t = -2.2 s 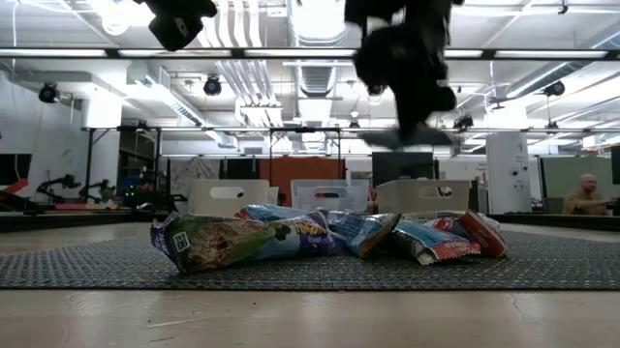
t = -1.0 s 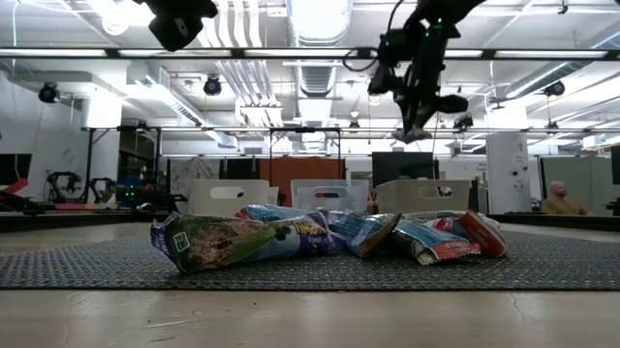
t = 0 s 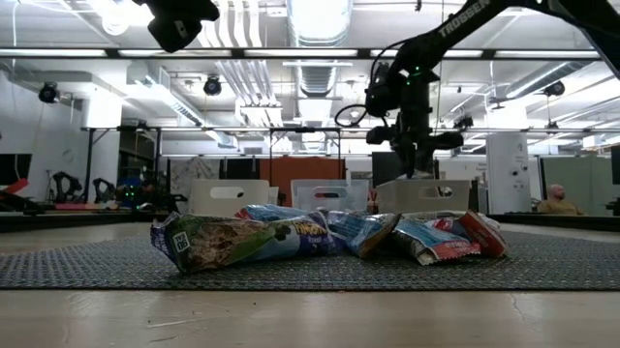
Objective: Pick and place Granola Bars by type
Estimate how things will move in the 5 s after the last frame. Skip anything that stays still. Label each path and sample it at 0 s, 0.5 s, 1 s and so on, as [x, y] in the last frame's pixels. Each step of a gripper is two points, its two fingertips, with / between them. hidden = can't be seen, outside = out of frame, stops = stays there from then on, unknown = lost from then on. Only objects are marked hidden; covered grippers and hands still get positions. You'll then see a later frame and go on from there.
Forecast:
robot's left gripper: [216, 15]/[216, 15] [216, 15]/[216, 15] [216, 15]/[216, 15] [216, 15]/[216, 15] [223, 16]/[223, 16] [223, 16]/[223, 16] [223, 16]/[223, 16] outside outside [239, 14]/[240, 4] [240, 88]/[252, 71]
robot's right gripper: [411, 182]/[415, 182] [403, 190]/[407, 190] [395, 189]/[406, 190] [380, 152]/[386, 153] [343, 35]/[343, 35] outside outside outside outside outside outside

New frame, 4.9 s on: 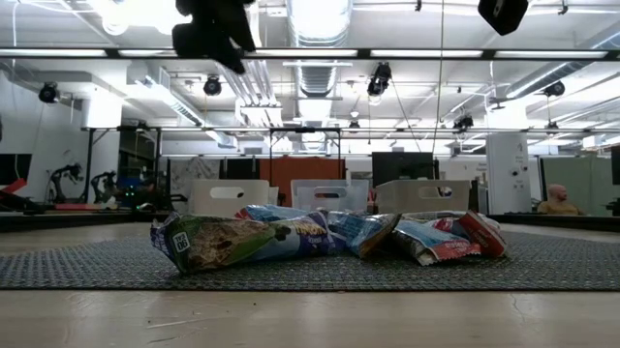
blue and red granola bar: [278, 218] [278, 218] [278, 218] [278, 218] [278, 218] [278, 218] [278, 218] [278, 219] [275, 180] [270, 130] [259, 142]
robot's left gripper: [242, 74]/[251, 55] [262, 116]/[283, 104] [261, 162]/[286, 156] [279, 190]/[303, 187] [274, 217]/[297, 218] [273, 227]/[296, 229] [277, 229]/[295, 228] [280, 229]/[290, 228] [267, 215]/[272, 215] [275, 137]/[280, 134] [255, 131]/[261, 130]
robot's right gripper: outside outside outside [462, 1]/[462, 1] stops

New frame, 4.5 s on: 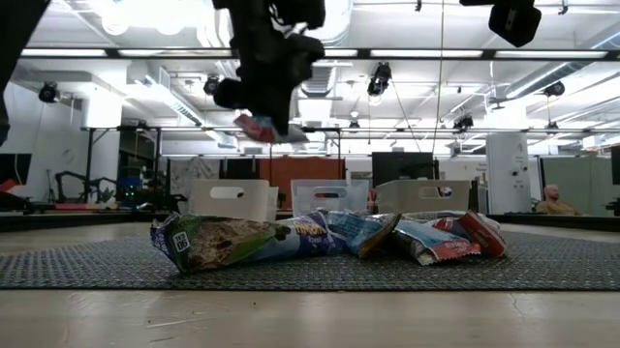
blue and red granola bar: [270, 130] [259, 142] [248, 154] hidden hidden hidden hidden hidden hidden hidden hidden
robot's left gripper: [275, 137]/[280, 134] [255, 131]/[261, 130] [241, 152]/[246, 151] [240, 174]/[250, 173] [234, 174]/[243, 173] [255, 149]/[255, 149] [260, 55]/[260, 55] outside outside outside outside
robot's right gripper: [462, 1]/[462, 1] [461, 2]/[461, 3] [460, 3]/[460, 3] [460, 3]/[460, 3] [461, 4]/[461, 4] [461, 5]/[461, 5] [462, 8]/[462, 8] [461, 8]/[461, 9] outside/[445, 0] outside [425, 19]/[425, 19]

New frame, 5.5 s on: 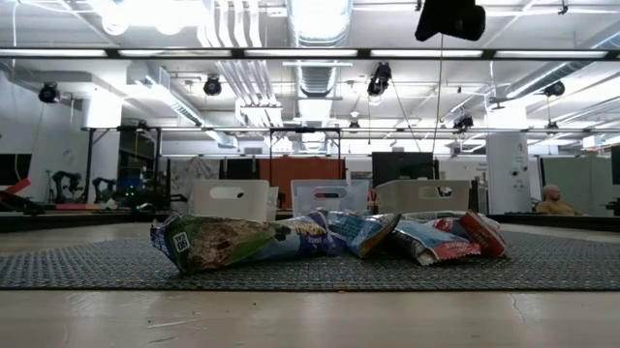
brown and silver granola bar: [438, 224] [438, 224] [438, 224] [439, 225] [440, 225] [437, 218] [435, 210] [416, 127] [412, 96] [421, 128] [426, 159]
robot's right gripper: [419, 39]/[419, 39] [427, 74]/[432, 84] [428, 140]/[434, 150] [428, 192]/[432, 198] [441, 243]/[443, 240] [438, 242]/[441, 240] [443, 237]/[444, 236] [419, 137]/[420, 139] [409, 96]/[411, 97] [419, 137]/[421, 138] [422, 170]/[424, 171]

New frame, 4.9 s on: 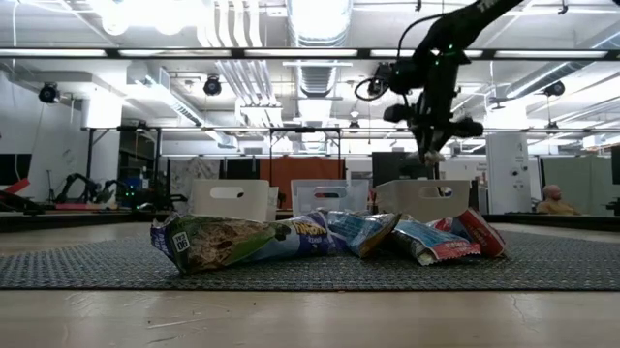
robot's right gripper: [423, 166]/[425, 166] [417, 174]/[426, 176] [413, 170]/[424, 173] [383, 142]/[389, 146] [364, 85]/[364, 85] outside outside outside outside stops

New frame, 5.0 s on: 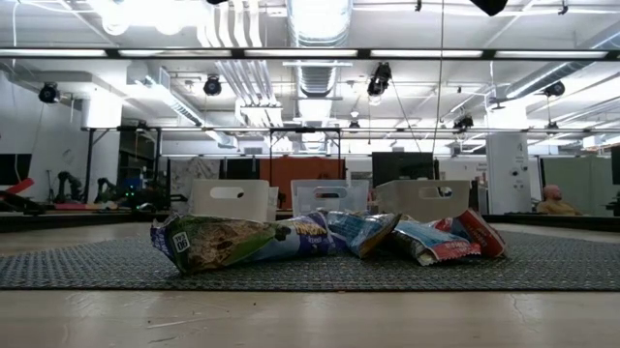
green and purple granola bar: [244, 242] [244, 242] [244, 242] [244, 242] [244, 242] [244, 242] [241, 243] [233, 240] [256, 170] [278, 100] [295, 43]
robot's left gripper: outside outside [194, 23]/outside [178, 138]/[185, 105] [258, 156]/[290, 129] [262, 196]/[295, 182] [250, 239]/[283, 232] [244, 252]/[275, 246] [249, 250]/[267, 247] [260, 172]/[272, 168] [309, 45]/[319, 37]
robot's right gripper: outside outside outside outside [442, 5]/[442, 5] [446, 26]/[446, 26] stops

